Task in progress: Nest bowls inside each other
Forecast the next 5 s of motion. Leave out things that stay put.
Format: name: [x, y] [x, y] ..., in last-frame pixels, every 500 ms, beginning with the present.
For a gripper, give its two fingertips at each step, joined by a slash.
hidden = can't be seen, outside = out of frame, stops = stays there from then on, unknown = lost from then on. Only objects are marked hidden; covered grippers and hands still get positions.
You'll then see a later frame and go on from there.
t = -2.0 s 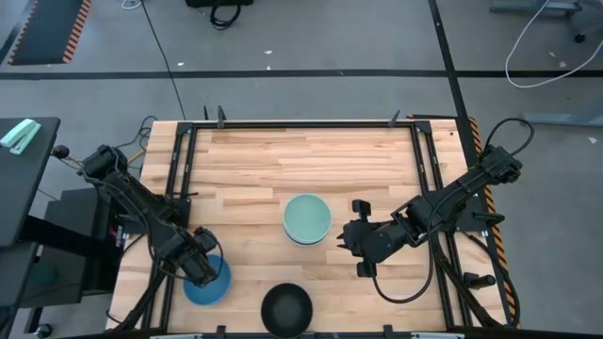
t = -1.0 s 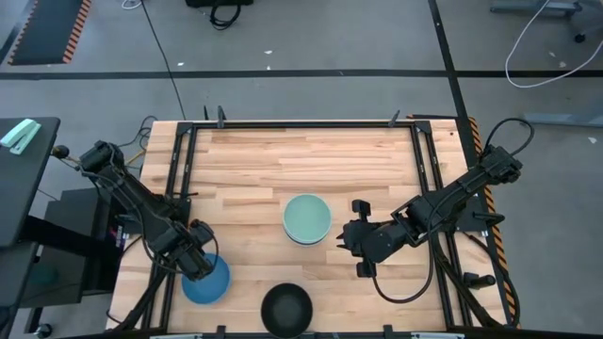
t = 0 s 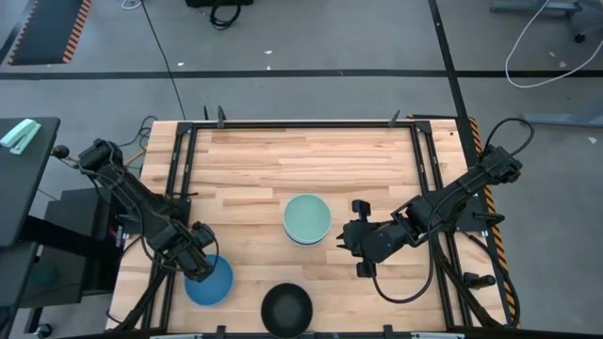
blue bowl: [209, 280] [212, 278] [215, 278] [224, 270] [237, 250] [237, 236] [237, 224] stops
robot's left gripper: [197, 258]/[199, 260] [198, 258]/[199, 260] [203, 260]/[204, 261] [212, 252]/[212, 252] [231, 229]/[231, 229] [245, 209]/[245, 209] [235, 207]/[236, 210] [222, 204]/[225, 208] [223, 206]/[228, 211] stops
robot's right gripper: [338, 247]/[338, 239] [338, 247]/[337, 240] [338, 247]/[337, 240] [338, 247]/[337, 239] [345, 255]/[344, 248] [351, 262]/[350, 254] [345, 257]/[345, 249] stops

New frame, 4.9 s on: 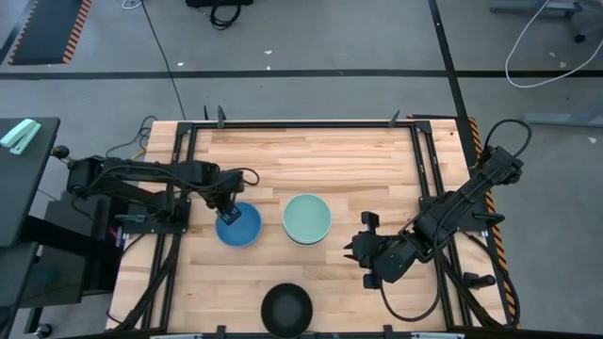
blue bowl: [238, 224] [238, 224] [240, 226] [249, 222] [262, 215] [277, 220] [296, 218] [308, 210] [304, 213] stops
robot's left gripper: [225, 206]/[229, 211] [228, 209]/[232, 214] [230, 212]/[230, 212] [241, 207]/[241, 207] [253, 197]/[254, 198] [270, 201]/[271, 201] [294, 198]/[294, 199] [303, 191]/[303, 191] [300, 195]/[300, 196] [294, 201]/[294, 201] [293, 198]/[294, 199]
robot's right gripper: [345, 256]/[345, 249] [345, 256]/[345, 249] [345, 256]/[345, 249] [345, 256]/[345, 249] [346, 255]/[345, 248] [346, 255]/[346, 248] [347, 254]/[347, 247] [356, 261]/[356, 256] stops

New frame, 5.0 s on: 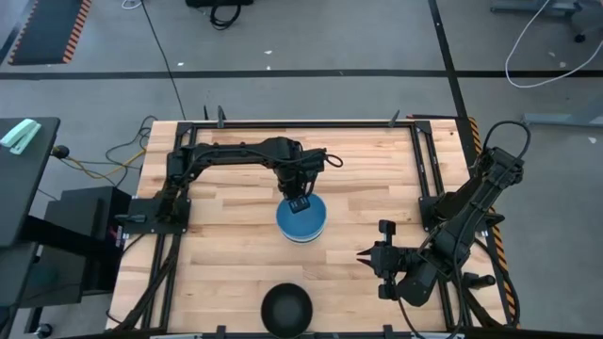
robot's left gripper: [293, 198]/[294, 199] [293, 198]/[293, 199] [294, 197]/[295, 200] [293, 197]/[297, 205] [300, 195]/[304, 205] [301, 192]/[304, 201] [302, 180]/[305, 188] [303, 185]/[303, 186] [303, 200]/[303, 201] [305, 198]/[305, 198] [304, 195]/[304, 195]
robot's right gripper: [358, 259]/[358, 254] [358, 259]/[358, 254] [358, 259]/[358, 254] [358, 258]/[358, 254] [357, 257]/[357, 252] [356, 255]/[356, 251] [356, 255]/[356, 251] [356, 255]/[356, 251] [356, 251]/[356, 246] stops

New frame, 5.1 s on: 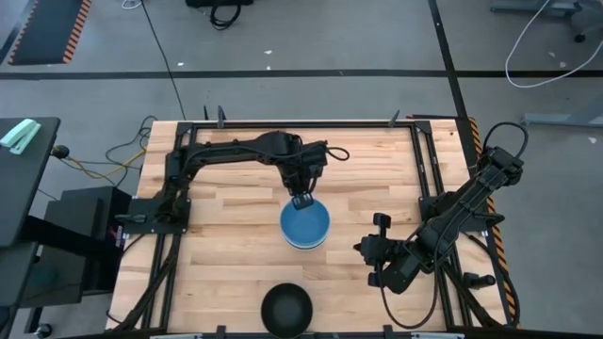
black bowl: [286, 310] [286, 310] [286, 310] [286, 310] [286, 310] [286, 310] [286, 310] [287, 310] [287, 309] [291, 305] [299, 305]
robot's left gripper: [303, 194]/[303, 194] [281, 192]/[281, 194] [274, 210]/[274, 213] [264, 214]/[264, 217] [258, 224]/[258, 226] [260, 217]/[260, 219] [263, 202]/[264, 204] [264, 195]/[265, 197] stops
robot's right gripper: [355, 247]/[355, 246] [347, 272]/[347, 271] [339, 278]/[339, 276] [323, 284]/[323, 281] [307, 291]/[306, 288] [303, 287]/[302, 284] [299, 286]/[299, 284] [302, 294]/[301, 289] [301, 293]/[300, 286] [303, 288]/[303, 281] [305, 282]/[305, 275]

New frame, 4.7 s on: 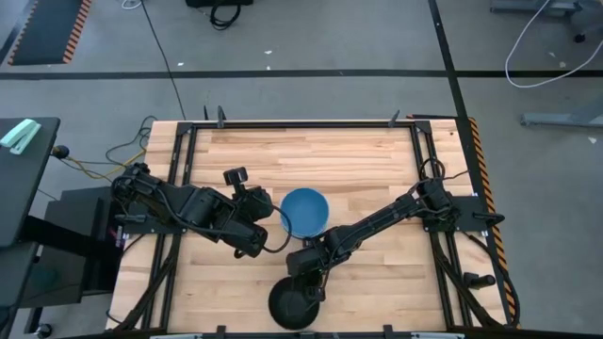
black bowl: [294, 303] [302, 306] [308, 307] [311, 305] [307, 295] [302, 269] [298, 238] [302, 215] [305, 210] [308, 208] [310, 215]
robot's left gripper: [264, 196]/[265, 198] [264, 196]/[265, 199] [264, 197]/[265, 198] [264, 197]/[265, 199] [264, 196]/[265, 199] [264, 197]/[265, 198] [264, 196]/[265, 198] [265, 188]/[266, 190] [266, 182]/[266, 183] [266, 180]/[266, 182] [265, 174]/[266, 176]
robot's right gripper: [305, 283]/[305, 276] [305, 281]/[305, 275] [306, 281]/[306, 281] [309, 279]/[309, 279] [309, 267]/[309, 267] [308, 246]/[308, 246] [308, 214]/[308, 214] [316, 192]/[316, 192] [320, 181]/[320, 181] [325, 188]/[325, 188] [324, 196]/[324, 196]

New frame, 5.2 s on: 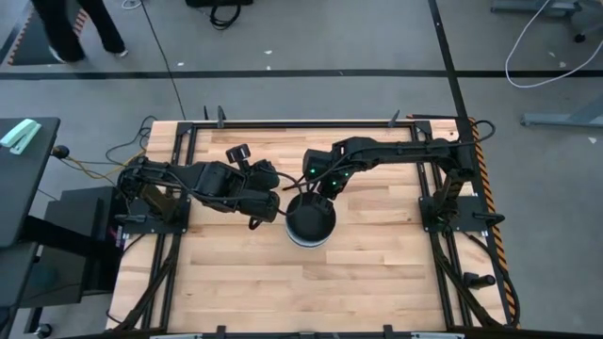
robot's left gripper: [265, 173]/[266, 174] [265, 173]/[266, 175] [265, 173]/[266, 175] [265, 173]/[266, 174] [265, 172]/[266, 174] [265, 173]/[266, 174] [265, 173]/[266, 174] [265, 173]/[266, 174] [265, 168]/[266, 169] [264, 160]/[264, 161] [261, 151]/[262, 153]
robot's right gripper: [323, 197]/[323, 197] [316, 193]/[318, 190] [316, 194]/[319, 189] [316, 189]/[319, 183] [319, 196]/[319, 195] [321, 195]/[321, 195] [318, 195]/[318, 195] [318, 196]/[318, 196] [300, 203]/[300, 203] [290, 196]/[290, 196] [285, 201]/[285, 201]

